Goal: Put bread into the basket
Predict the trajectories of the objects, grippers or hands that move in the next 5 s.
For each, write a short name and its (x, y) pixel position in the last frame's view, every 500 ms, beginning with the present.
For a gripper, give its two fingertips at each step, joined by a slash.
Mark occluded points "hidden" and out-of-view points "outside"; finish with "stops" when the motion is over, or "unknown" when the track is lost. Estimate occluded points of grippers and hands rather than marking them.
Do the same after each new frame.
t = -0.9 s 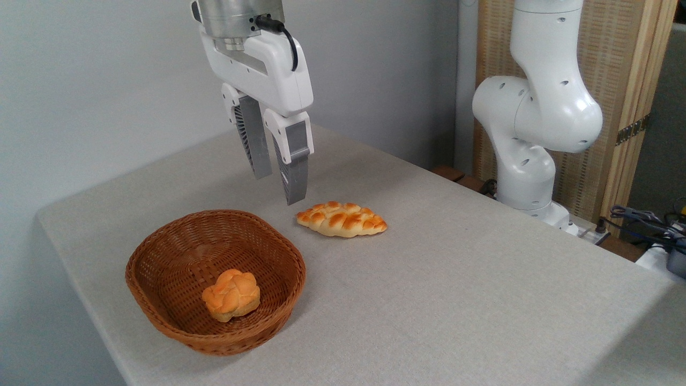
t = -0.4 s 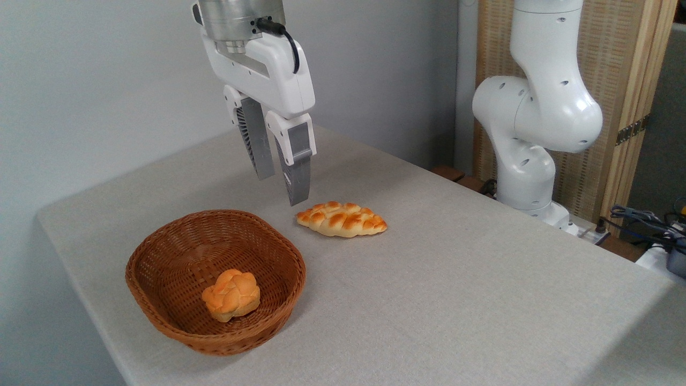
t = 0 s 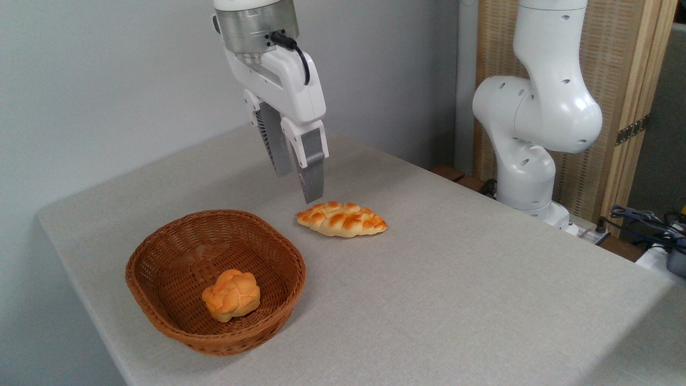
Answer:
long braided bread: (341, 220) (341, 220) (341, 220) (341, 220) (342, 221) (343, 222) (343, 222) (345, 220) (340, 207) (295, 184) (228, 212)
robot gripper: (313, 200)/(283, 175) (331, 193)/(318, 168) (337, 205)/(335, 175) (338, 218)/(343, 186) (335, 225)/(343, 194) (333, 228)/(342, 197) (339, 235)/(349, 206) (342, 236)/(350, 210) (339, 221)/(346, 200) (300, 193)/(300, 176) (243, 219)/(231, 203)

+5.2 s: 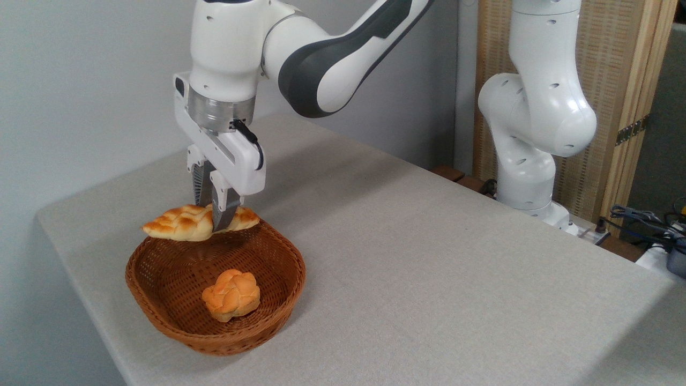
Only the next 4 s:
long braided bread: (200, 223) (203, 232) (212, 261) stops
robot gripper: (220, 229)/(204, 213) (230, 242)/(199, 216) (234, 244)/(196, 218) (247, 227)/(211, 201) (261, 209)/(225, 184) (270, 198)/(232, 174) (277, 192)/(239, 168) (281, 195)/(243, 172) (290, 196)/(252, 173)

